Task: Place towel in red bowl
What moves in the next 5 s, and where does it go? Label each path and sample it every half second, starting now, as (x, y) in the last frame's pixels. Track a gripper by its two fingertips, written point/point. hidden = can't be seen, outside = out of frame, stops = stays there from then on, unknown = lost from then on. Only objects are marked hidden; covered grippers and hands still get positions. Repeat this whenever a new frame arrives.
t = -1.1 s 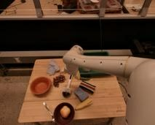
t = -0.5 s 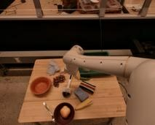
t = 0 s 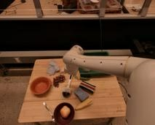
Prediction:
light blue towel: (53, 68) (53, 68) (53, 68) (53, 68) (53, 68) (53, 68) (53, 68) (52, 68) (51, 68) (49, 68) (47, 67)
robot's right gripper: (77, 78)/(61, 73) (77, 78)/(61, 73) (76, 77)/(60, 72) (68, 66)/(53, 62) (62, 63)/(47, 60) (61, 65)/(47, 62) (59, 66)/(46, 64) (58, 68)/(46, 68) (54, 70)/(49, 70) (51, 69)/(50, 69) (50, 68)/(49, 68)

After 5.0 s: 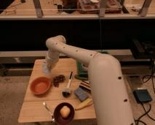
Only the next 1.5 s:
light blue towel: (47, 67) (43, 78) (41, 81) (41, 78)
robot's right gripper: (50, 68)/(49, 68) (47, 79)/(46, 79) (47, 82)/(40, 85) (50, 75)/(35, 80)

